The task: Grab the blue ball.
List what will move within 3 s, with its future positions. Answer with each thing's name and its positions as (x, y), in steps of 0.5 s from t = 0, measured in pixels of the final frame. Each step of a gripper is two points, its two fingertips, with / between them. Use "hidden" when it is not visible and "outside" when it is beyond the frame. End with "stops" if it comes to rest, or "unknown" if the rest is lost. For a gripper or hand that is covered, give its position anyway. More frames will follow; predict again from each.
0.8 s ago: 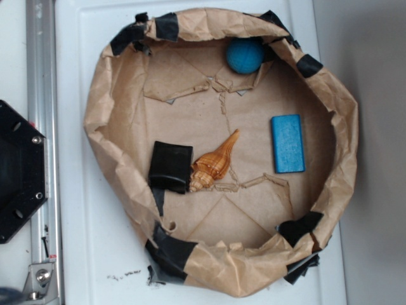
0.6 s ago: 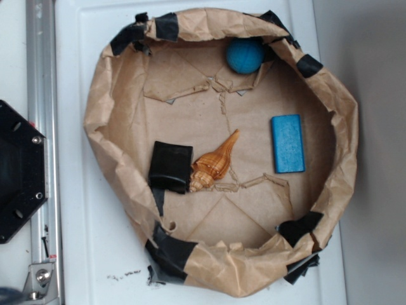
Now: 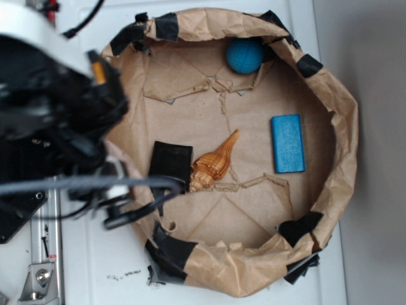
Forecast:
brown paper bag bin: (222, 151) (222, 151) (223, 148) (225, 145) stops
robot's right gripper: (89, 93)/(109, 168) (181, 93)/(216, 145) (219, 74)/(262, 113) (220, 43)/(261, 79) (218, 36)/(259, 73) (216, 31)/(256, 66) (232, 37)/(258, 62)

